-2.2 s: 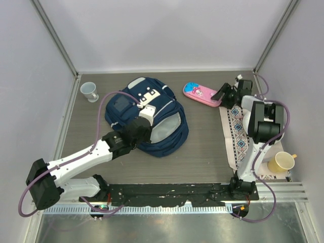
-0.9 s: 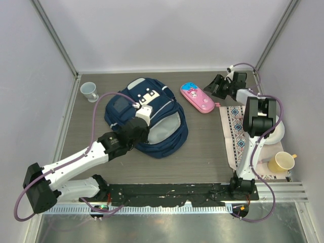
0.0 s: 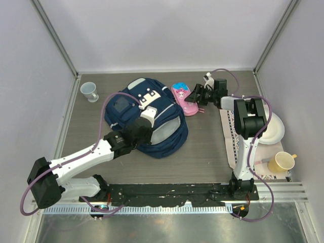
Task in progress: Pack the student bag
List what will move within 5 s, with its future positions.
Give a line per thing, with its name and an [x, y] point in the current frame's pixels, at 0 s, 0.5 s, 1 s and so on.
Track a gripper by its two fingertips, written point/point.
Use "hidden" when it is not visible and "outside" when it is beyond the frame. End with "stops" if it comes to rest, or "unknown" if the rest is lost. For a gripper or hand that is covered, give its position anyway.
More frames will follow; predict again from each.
pink pencil case: [184, 99] [181, 101] [179, 101] [184, 101] [190, 100] [197, 101] [190, 117] [165, 125] [154, 123] [153, 123] [153, 125]
robot's left gripper: [151, 133]/[151, 133] [151, 133]/[151, 133] [151, 134]/[151, 134] [151, 134]/[151, 134] [150, 132]/[151, 133] [147, 128]/[147, 128] [144, 125]/[144, 125] stops
robot's right gripper: [184, 101]/[191, 103] [181, 103]/[188, 105] [181, 103]/[186, 106] [179, 107]/[182, 109] [185, 104]/[188, 105] [195, 109]/[199, 111] [191, 123]/[194, 125] [167, 132]/[170, 134] [153, 123]/[155, 125] [157, 124]/[163, 128] [160, 130]/[161, 131]

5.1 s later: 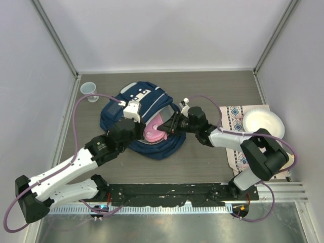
pink pencil case: [152, 125] [148, 117] [149, 117] [149, 117] hidden hidden hidden hidden hidden hidden hidden
robot's left gripper: [145, 124]/[145, 124] [146, 125]/[146, 125] [147, 125]/[148, 125] [146, 126]/[159, 129] [126, 125]/[144, 123] [120, 137]/[136, 132] [122, 137]/[133, 132] [117, 134]/[129, 127] [116, 135]/[124, 129] [119, 133]/[125, 127] [126, 129]/[126, 128]
robot's right gripper: [159, 129]/[160, 130] [150, 118]/[152, 120] [164, 117]/[171, 120] [182, 116]/[191, 121] [176, 119]/[186, 124] [169, 126]/[179, 131] [167, 126]/[174, 129] stops

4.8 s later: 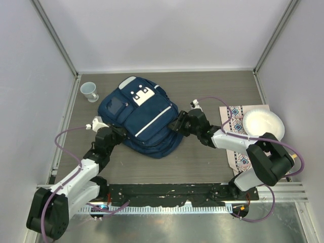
navy blue backpack: [140, 117] [142, 116] [150, 115] [153, 114] [153, 112] [152, 111] stops
robot's left gripper: [125, 129]/[126, 128] [128, 129]/[128, 129] [140, 129]/[140, 129] [145, 126]/[145, 126] [145, 125]/[146, 124] [150, 129]/[151, 128] [153, 131]/[155, 129] [141, 130]/[148, 123] [143, 133]/[149, 124] [146, 128]/[148, 124] [147, 126]/[148, 124]
robot's right gripper: [168, 126]/[174, 129] [175, 112]/[181, 115] [179, 106]/[187, 109] [164, 143]/[170, 143] [164, 140]/[171, 141] [167, 128]/[175, 129] [160, 132]/[168, 132] [162, 129]/[171, 130] [162, 129]/[171, 130] [161, 131]/[169, 131] [158, 136]/[165, 136]

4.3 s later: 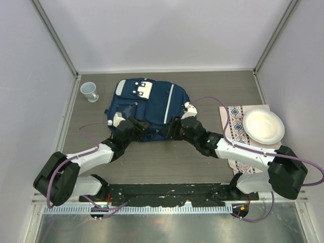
navy blue backpack: [150, 110] [150, 110] [150, 110] [150, 110] [151, 110] [152, 110] [152, 110] [150, 111] [157, 111] stops
robot's left gripper: [145, 130]/[149, 123] [147, 126]/[148, 124] [147, 126]/[148, 124] [147, 126]/[148, 124] [149, 126]/[150, 124] [150, 125]/[151, 124] [148, 126]/[149, 124] [143, 126]/[144, 125] [142, 123]/[144, 122] [138, 119]/[145, 115] [135, 133]/[142, 125]
robot's right gripper: [162, 130]/[170, 130] [159, 135]/[166, 135] [155, 135]/[162, 136] [153, 133]/[159, 133] [154, 134]/[159, 134] [158, 132]/[158, 132] [163, 133]/[164, 133] [170, 135]/[170, 135] [175, 136]/[175, 135] [171, 141]/[171, 141] [167, 141]/[168, 141]

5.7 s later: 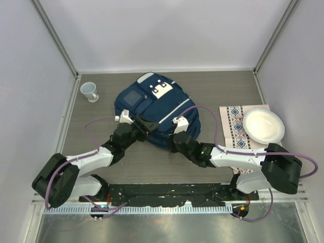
robot's left gripper: [153, 130]/[159, 124] [157, 125]/[158, 124] [143, 126]/[144, 125] [145, 124]/[146, 124] [137, 131]/[147, 125] [141, 137]/[148, 127] [151, 135]/[157, 128] [151, 128]/[151, 128] [136, 126]/[138, 125] [130, 130]/[137, 121] [144, 140]/[152, 129]
robot's right gripper: [167, 140]/[168, 140] [169, 139]/[170, 139] [170, 136]/[171, 136] [175, 137]/[175, 137] [175, 138]/[176, 138] [174, 139]/[175, 139] [175, 138]/[176, 138] [177, 137]/[177, 137] [181, 131]/[181, 131] stops

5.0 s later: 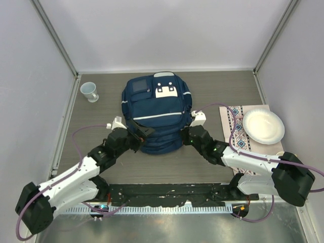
robot's left gripper: [146, 140]/[154, 129] [153, 136]/[158, 128] [150, 131]/[150, 131] [137, 132]/[137, 132] [134, 134]/[141, 122] [146, 142]/[154, 130] [155, 136]/[160, 126] [150, 128]/[150, 128] [141, 134]/[141, 133] stops
robot's right gripper: [181, 132]/[181, 132] [181, 132]/[182, 132] [180, 133]/[181, 133] [176, 132]/[177, 132] [181, 130]/[182, 130] [184, 130]/[184, 130] [186, 129]/[186, 129] [185, 130]/[185, 130] [181, 129]/[181, 129] [181, 123]/[182, 123] [181, 119]/[182, 119]

